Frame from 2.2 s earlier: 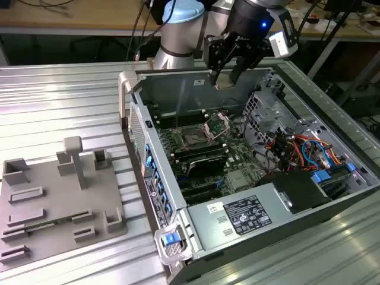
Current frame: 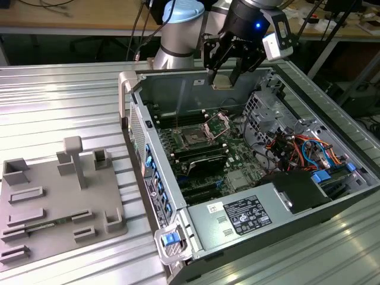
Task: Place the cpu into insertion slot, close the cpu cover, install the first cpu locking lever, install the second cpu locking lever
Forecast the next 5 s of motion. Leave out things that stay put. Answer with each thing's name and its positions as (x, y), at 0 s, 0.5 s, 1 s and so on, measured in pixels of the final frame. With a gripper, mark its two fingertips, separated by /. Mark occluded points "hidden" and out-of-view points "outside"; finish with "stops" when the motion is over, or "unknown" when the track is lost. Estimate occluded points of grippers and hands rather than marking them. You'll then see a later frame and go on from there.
square silver CPU: (221, 82) (221, 82) (220, 83) (220, 83) (218, 84) (216, 85) (215, 86) (214, 86) stops
gripper: (230, 82)/(211, 81) (230, 82)/(211, 81) (229, 82)/(211, 81) (228, 83)/(209, 82) (226, 84)/(207, 83) (224, 85)/(205, 83) (224, 86)/(204, 84) (223, 87)/(203, 84) stops

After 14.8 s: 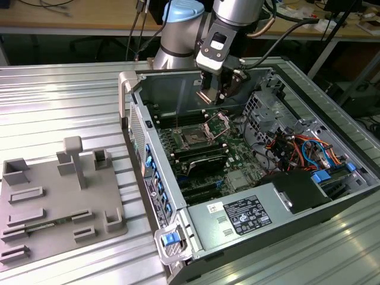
square silver CPU: (210, 95) (210, 96) (210, 96) (210, 98) (210, 99) (210, 101) (209, 103) (209, 105) stops
gripper: (218, 102)/(206, 89) (218, 103)/(207, 90) (217, 104)/(207, 91) (217, 105)/(208, 92) (216, 107)/(208, 93) (215, 109)/(208, 95) (214, 113)/(208, 99) stops

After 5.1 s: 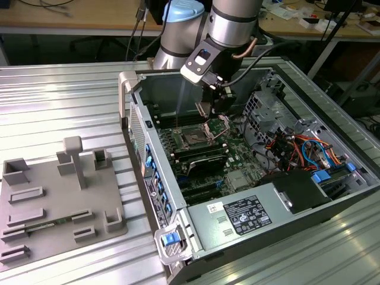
square silver CPU: (208, 108) (206, 112) (205, 115) (204, 118) (203, 122) (202, 126) (201, 128) (200, 129) (199, 129) stops
gripper: (213, 116)/(206, 102) (212, 118)/(204, 104) (211, 122)/(203, 108) (211, 125)/(203, 111) (210, 128)/(202, 114) (208, 131)/(201, 118) (207, 133)/(200, 120) (206, 134)/(199, 121) (205, 135)/(198, 122) (203, 134)/(196, 121) (202, 136)/(195, 124)

